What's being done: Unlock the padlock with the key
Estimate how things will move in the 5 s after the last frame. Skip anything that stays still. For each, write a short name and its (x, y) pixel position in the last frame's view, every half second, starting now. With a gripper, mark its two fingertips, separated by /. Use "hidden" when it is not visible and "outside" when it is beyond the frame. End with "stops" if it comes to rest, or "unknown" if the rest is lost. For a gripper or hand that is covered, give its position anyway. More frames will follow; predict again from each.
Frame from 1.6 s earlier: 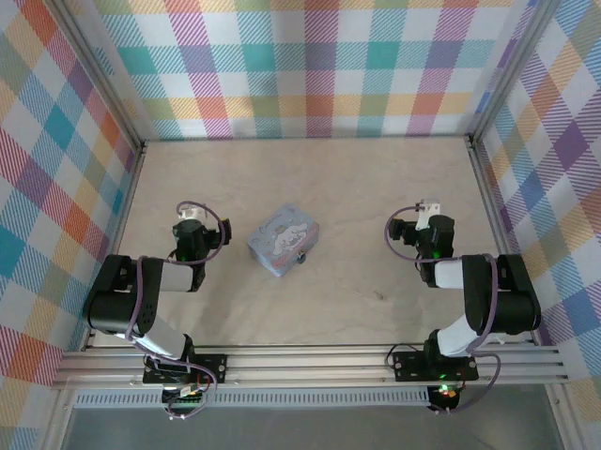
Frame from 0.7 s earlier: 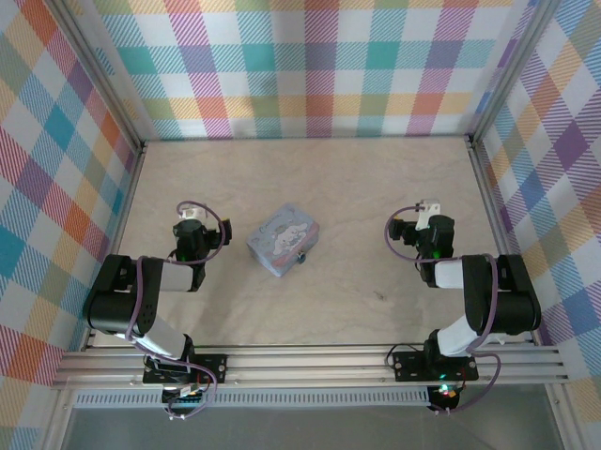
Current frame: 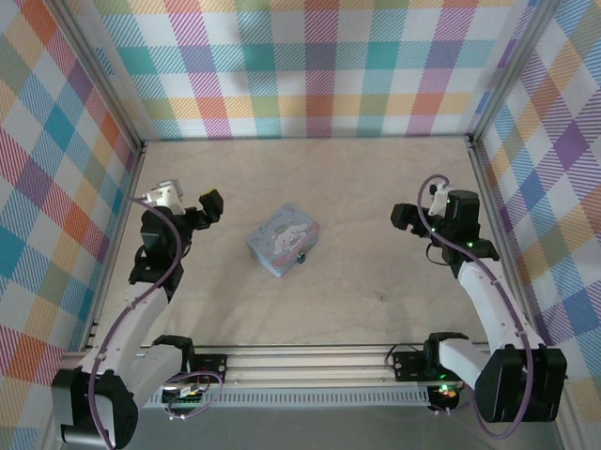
small metal key: (379, 295) (379, 295) (379, 295) (379, 295) (379, 295) hidden hidden hidden hidden hidden (375, 283)
robot's left gripper: (181, 198)/(213, 190) (230, 213)/(256, 207) (249, 214)/(276, 210) (248, 212)/(275, 208) stops
robot's right gripper: (397, 210)/(424, 216) (380, 265)/(400, 278) (384, 283)/(398, 297) (377, 289)/(389, 298) (378, 295)/(388, 301) (380, 298)/(388, 303) (380, 298)/(388, 302) (381, 294)/(389, 299) (380, 295)/(388, 300) (381, 296)/(384, 298) (378, 285)/(378, 285)

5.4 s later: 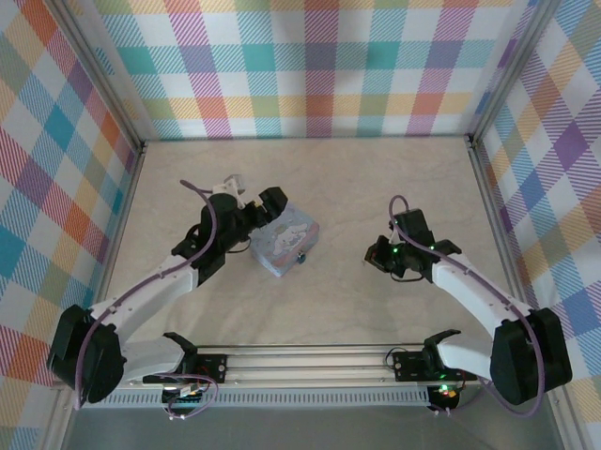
small metal key: (364, 262) (346, 218) (316, 205) (312, 205) (309, 205) (310, 205) (311, 204) (305, 191) (308, 177) stops
robot's left gripper: (261, 206)/(283, 193) (291, 224)/(301, 197) (315, 219)/(314, 190) (316, 210)/(314, 190) (315, 206)/(314, 195) (315, 204)/(314, 197) (313, 200)/(313, 200) (305, 182)/(305, 182) (309, 164)/(310, 164) (313, 161)/(313, 161) (314, 162)/(314, 162)
robot's right gripper: (366, 258)/(366, 258) (349, 214)/(350, 214) (320, 201)/(320, 201) (313, 203)/(313, 203) (313, 202)/(313, 202) (314, 201)/(314, 201) (315, 203)/(315, 203) (322, 196)/(330, 199) (317, 185)/(320, 188) (313, 183)/(315, 185) (312, 181)/(312, 183)

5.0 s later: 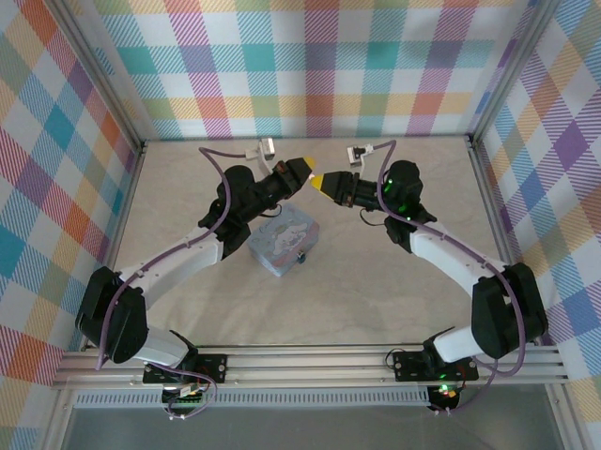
small metal key: (311, 175) (310, 177) (313, 187) (314, 193) (314, 192) (314, 190) (313, 187) (314, 188) (323, 197) (324, 206) (326, 208)
robot's left gripper: (314, 162)/(314, 162) (314, 164)/(315, 164) (304, 168)/(311, 162) (305, 175)/(314, 174) (313, 181)/(316, 180) (315, 180)/(315, 180) (313, 178)/(313, 178) (312, 177)/(314, 177) (271, 194)/(291, 187) (230, 251)/(253, 233) (251, 256)/(271, 235)
robot's right gripper: (312, 181)/(312, 183) (311, 182)/(311, 182) (315, 194)/(315, 194) (315, 202)/(316, 202) (315, 198)/(315, 198) (315, 194)/(316, 194) (314, 192)/(316, 192) (316, 192)/(316, 192) (327, 203)/(327, 203) (328, 212)/(328, 212) (329, 214)/(329, 214)

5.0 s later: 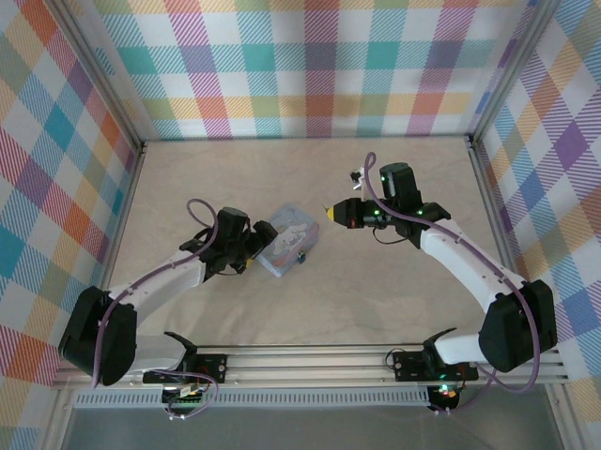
small metal key: (326, 208) (326, 209) (329, 212) (331, 213) (333, 214) (347, 212) (362, 210) (372, 211) (376, 212) (369, 216) (351, 222)
light blue cartoon tin box: (283, 240) (283, 240) (293, 239) (295, 229) (299, 205) (299, 206) (299, 206) (299, 209) (303, 217) (306, 223) (305, 224)
small blue padlock: (301, 257) (301, 257) (306, 260) (299, 253) (301, 227) (301, 227) (301, 228) (299, 232) (295, 241) (295, 246) hidden
robot's left gripper: (251, 256)/(271, 235) (259, 258)/(277, 242) (264, 252)/(278, 244) (261, 233)/(276, 228) (261, 205)/(280, 202) (265, 188)/(286, 186) (315, 196)/(335, 198) (317, 203)/(337, 206) (316, 224)/(336, 228) (315, 226)/(337, 231) (283, 231)/(308, 237)
robot's right gripper: (329, 214)/(329, 214) (330, 215)/(330, 215) (331, 217)/(331, 217) (334, 217)/(334, 217) (337, 218)/(337, 218) (358, 212)/(358, 212) (369, 214)/(369, 214) (375, 218)/(375, 218) (379, 218)/(379, 218) (375, 221)/(376, 221) (359, 226)/(359, 226)

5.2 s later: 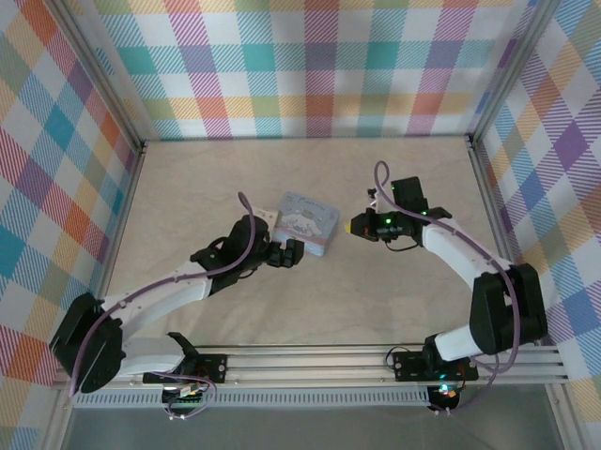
small metal key: (344, 225) (321, 219) (313, 219) stops
robot's left gripper: (268, 236)/(298, 243) (256, 235)/(284, 239) (269, 245)/(292, 248) (275, 253)/(294, 254) (280, 251)/(295, 253) (284, 247)/(298, 249) (287, 245)/(300, 247) (290, 245)/(301, 247) (293, 246)/(303, 248) (297, 247)/(306, 249) (299, 247)/(304, 248)
robot's right gripper: (348, 230)/(348, 230) (323, 224)/(323, 224) (315, 223)/(315, 223) stops

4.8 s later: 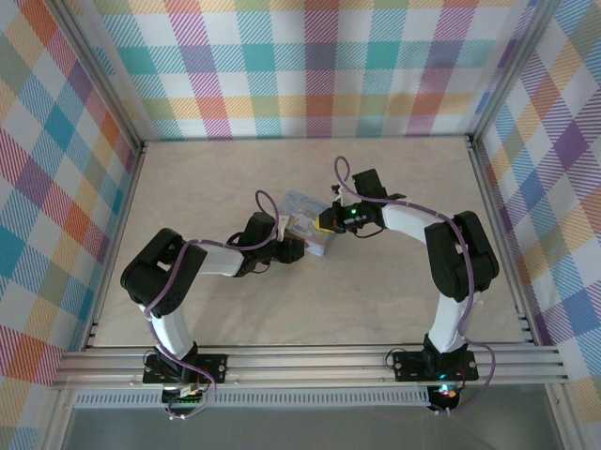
small metal key: (313, 220) (316, 221) (329, 225) (325, 249) (321, 257) (319, 255) (316, 251) (316, 249) stops
robot's right gripper: (316, 227)/(317, 227) (320, 227)/(320, 227) (331, 232)/(332, 232) (329, 257)/(329, 257) (326, 260)/(326, 260) (323, 258)/(324, 258) (321, 255)/(321, 255) (321, 253)/(321, 253) (319, 252)/(319, 252) stops

